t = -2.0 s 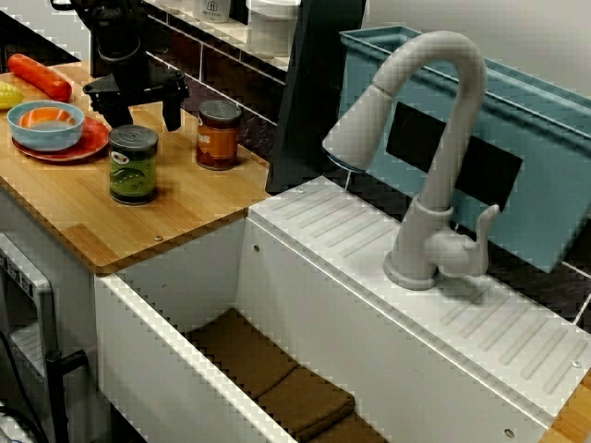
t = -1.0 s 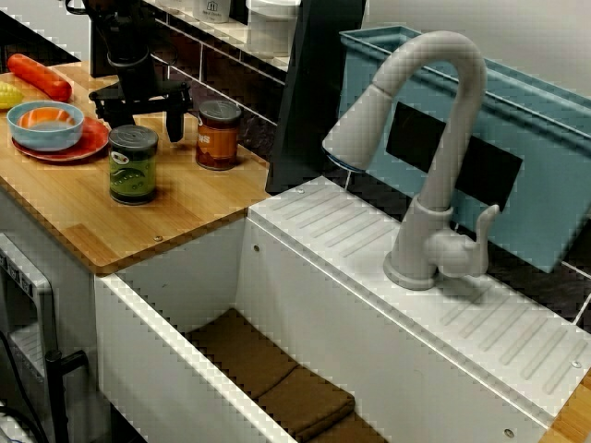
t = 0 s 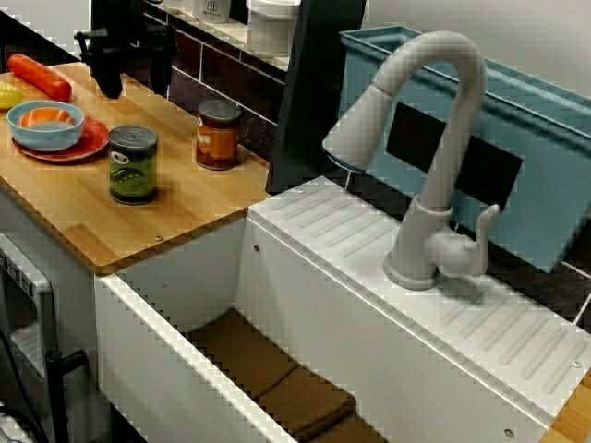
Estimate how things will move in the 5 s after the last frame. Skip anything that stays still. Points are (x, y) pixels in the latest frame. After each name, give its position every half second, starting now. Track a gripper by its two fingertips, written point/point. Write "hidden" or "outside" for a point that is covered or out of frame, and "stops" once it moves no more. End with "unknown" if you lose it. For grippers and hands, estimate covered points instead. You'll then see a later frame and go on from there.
green can: (133, 164) (133, 164) (133, 164) (133, 164) (133, 164) (133, 164) (133, 164) (133, 164) (133, 164) (136, 165) (144, 168)
light blue bowl: (45, 126) (45, 126) (45, 126) (45, 126) (45, 126) (42, 136) (42, 139) stops
red plate: (61, 139) (61, 139) (61, 139) (61, 139) (61, 139) (57, 149) (58, 152) stops
toy salmon sushi: (47, 120) (47, 120) (47, 120) (47, 120) (47, 120) (42, 129) (42, 132) stops
black robot gripper: (113, 97)/(160, 92) (92, 92)/(134, 93) (72, 87)/(109, 93) (52, 82)/(84, 93) (39, 96)/(68, 108) (36, 110)/(64, 125) (36, 114)/(65, 130) (53, 111)/(83, 124) (65, 114)/(95, 126) (70, 126)/(100, 137) (93, 131)/(124, 140)

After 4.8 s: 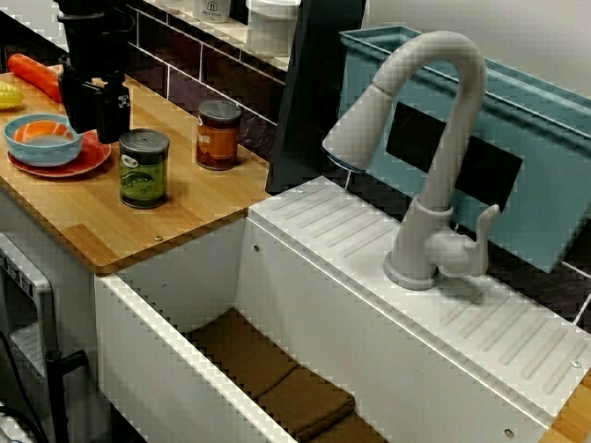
black robot gripper: (82, 132)/(113, 142) (109, 127)/(141, 135) (134, 111)/(170, 116) (156, 100)/(193, 102) (154, 103)/(193, 107) (160, 124)/(202, 129) (160, 131)/(203, 138) (147, 137)/(191, 146) (139, 146)/(183, 154) (130, 155)/(175, 162) (151, 167)/(194, 176)

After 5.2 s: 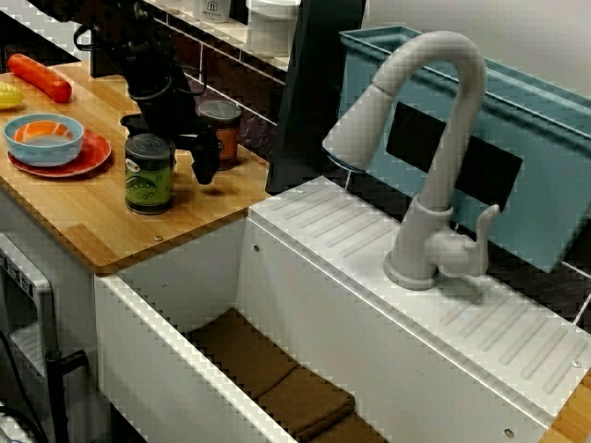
black robot gripper: (162, 172)/(204, 183) (170, 172)/(209, 184) (169, 174)/(206, 189) (160, 169)/(200, 182) (164, 150)/(206, 162) (164, 120)/(207, 128) (156, 100)/(198, 104) (141, 104)/(180, 109) (128, 109)/(164, 116) (116, 116)/(148, 126) (105, 124)/(133, 135)

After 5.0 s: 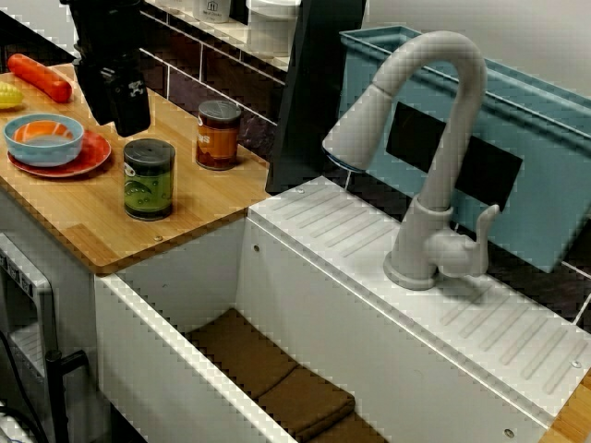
green can: (149, 179) (149, 179) (149, 179) (150, 179) (155, 180) (157, 180) (163, 180) (171, 179) (183, 176) stops
black robot gripper: (105, 124)/(133, 135) (108, 129)/(131, 142) (111, 135)/(130, 150) (119, 143)/(137, 159) (126, 155)/(147, 174) (125, 161)/(146, 181) (126, 172)/(147, 190) (129, 179)/(150, 193) (135, 179)/(147, 186) (131, 178)/(150, 189) (128, 179)/(155, 194)

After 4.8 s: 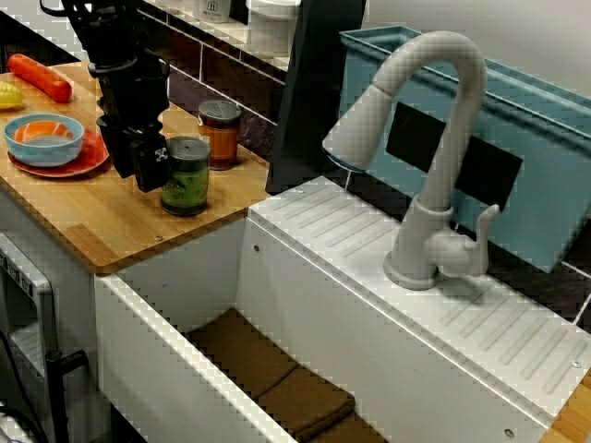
green can: (185, 176) (186, 175) (187, 175) (193, 170) (203, 167) (209, 166) stops
black robot gripper: (127, 176)/(152, 190) (129, 184)/(159, 199) (135, 188)/(169, 201) (153, 178)/(188, 190) (166, 179)/(203, 190) (173, 184)/(211, 195) (170, 185)/(208, 196) (151, 165)/(187, 176) (135, 146)/(169, 160) (115, 130)/(149, 143) (100, 120)/(134, 131)

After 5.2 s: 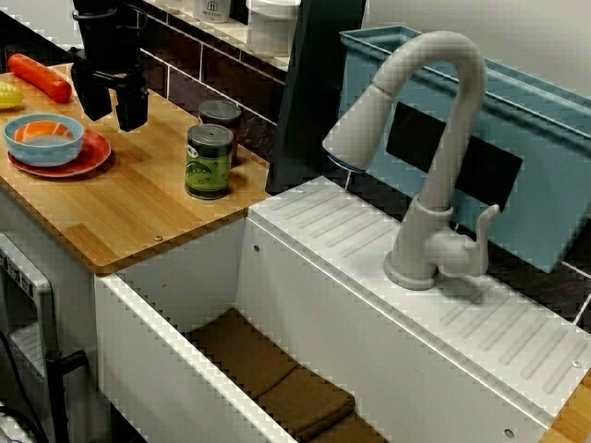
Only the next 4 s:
black robot gripper: (98, 119)/(132, 129) (94, 119)/(128, 129) (89, 115)/(123, 126) (86, 111)/(120, 121) (85, 108)/(119, 118) (84, 113)/(119, 124) (86, 113)/(123, 123) (90, 119)/(127, 127) (90, 112)/(127, 120)

